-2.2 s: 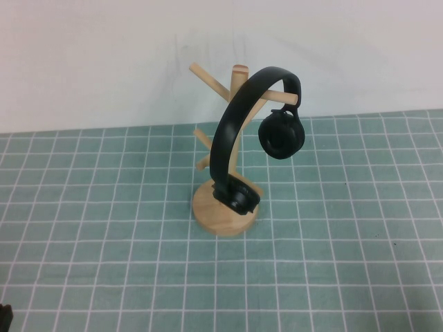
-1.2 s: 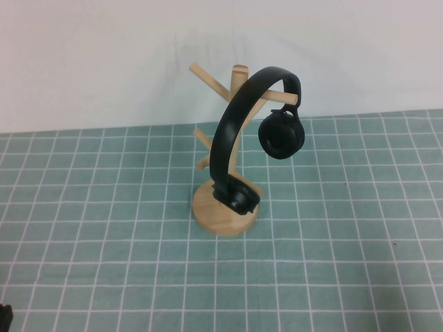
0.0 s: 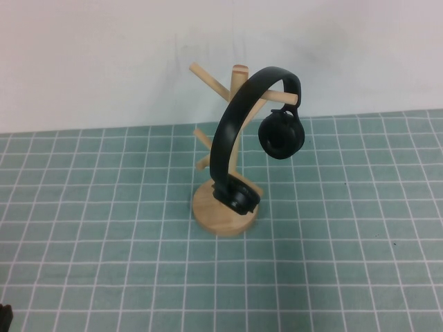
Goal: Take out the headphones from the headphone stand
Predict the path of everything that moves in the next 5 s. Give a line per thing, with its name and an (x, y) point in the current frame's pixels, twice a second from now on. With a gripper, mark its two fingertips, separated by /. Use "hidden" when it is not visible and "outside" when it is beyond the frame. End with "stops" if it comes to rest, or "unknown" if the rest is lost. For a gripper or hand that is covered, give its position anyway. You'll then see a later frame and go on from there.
black headphones: (257, 140) (257, 140) (257, 140) (257, 140) (258, 139) (302, 107) (363, 176) (396, 236) (384, 223) (363, 214) (346, 213)
right gripper: outside outside (310, 173)/(311, 162) (240, 146)/(242, 136) (222, 134)/(224, 125) (255, 112)/(257, 103) (318, 162)/(324, 148) (349, 203)/(351, 185) (347, 202)/(349, 184) outside outside

